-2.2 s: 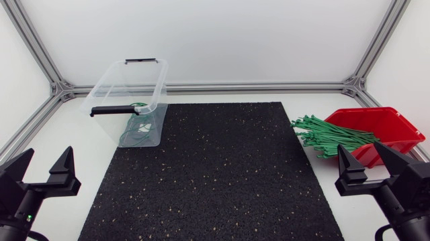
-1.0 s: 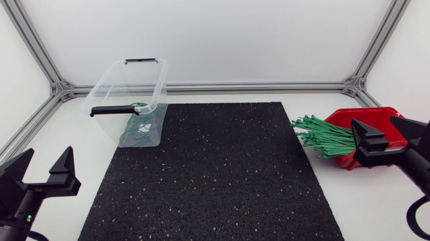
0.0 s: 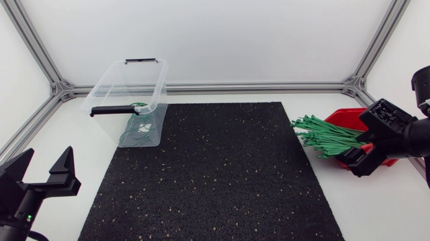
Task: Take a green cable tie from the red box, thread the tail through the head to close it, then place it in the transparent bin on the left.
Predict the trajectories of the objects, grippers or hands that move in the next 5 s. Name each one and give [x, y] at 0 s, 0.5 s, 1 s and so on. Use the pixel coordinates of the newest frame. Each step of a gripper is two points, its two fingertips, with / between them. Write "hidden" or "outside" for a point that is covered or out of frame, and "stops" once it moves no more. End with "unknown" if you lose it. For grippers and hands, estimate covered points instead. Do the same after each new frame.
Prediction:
green cable tie: [345, 148] [345, 148] [345, 148] [345, 148] [345, 148] [345, 148] [346, 148] [348, 150] [349, 147] [342, 136] [338, 117]
right gripper: [335, 157]/[356, 139] [335, 167]/[348, 145] [336, 170]/[343, 150] [333, 164]/[337, 150] [329, 159]/[333, 149] [328, 158]/[329, 153] [330, 159]/[330, 156] [332, 156]/[333, 155] [334, 150]/[335, 148] [330, 127]/[330, 126] [336, 90]/[337, 88]

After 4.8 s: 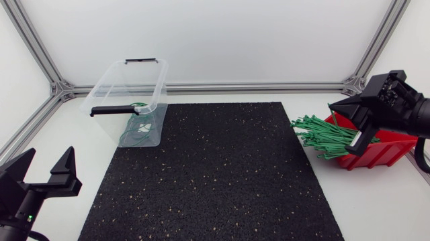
green cable tie: [336, 126] [340, 103] [314, 94] [267, 93] [202, 133] [162, 141] [156, 142] [187, 183] [185, 196] [185, 206] [185, 208]
right gripper: [329, 107]/[329, 105] [348, 64]/[348, 61] [328, 44]/[328, 42] [281, 41]/[282, 39] [210, 83]/[210, 81] [169, 90]/[170, 88] [163, 97]/[164, 95] [202, 132]/[203, 130] [229, 164]/[224, 154] [227, 156]/[231, 147] [198, 177]/[203, 166]

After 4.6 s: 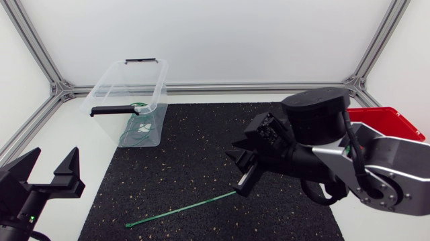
green cable tie: [185, 208] [185, 208] [185, 208] [185, 208] [186, 213] [201, 210] [223, 199] [237, 195] [240, 194] [236, 175] [232, 171]
left gripper: [40, 148]/[77, 147] [40, 148]/[77, 147] [40, 148]/[77, 147] [40, 148]/[77, 147] [40, 148]/[77, 147] [43, 148]/[80, 147] [50, 147]/[86, 148] [72, 148]/[105, 155] [100, 142]/[123, 156] [103, 124]/[125, 140] [122, 119]/[143, 140]
right gripper: [225, 153]/[232, 144] [192, 184]/[195, 172] [158, 215]/[159, 199] [143, 226]/[142, 215] [143, 224]/[143, 220] [157, 215]/[157, 213] [180, 200]/[180, 198] [196, 188]/[196, 186] [197, 183]/[197, 181] [193, 160]/[193, 157] [190, 152]/[189, 149]

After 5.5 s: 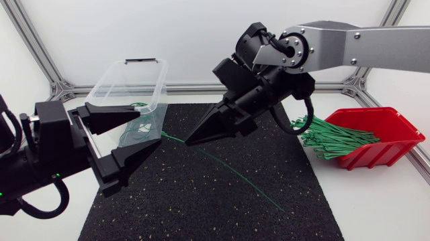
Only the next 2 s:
green cable tie: [228, 167] [228, 154] [224, 156] [223, 157] [212, 151]
left gripper: [140, 113]/[162, 141] [156, 113]/[174, 143] [165, 114]/[181, 146] [167, 112]/[179, 141] [168, 108]/[179, 137]
right gripper: [186, 144]/[185, 141] [189, 129]/[187, 127] [185, 129]/[184, 127] [183, 128]/[182, 126] [181, 129]/[180, 127]

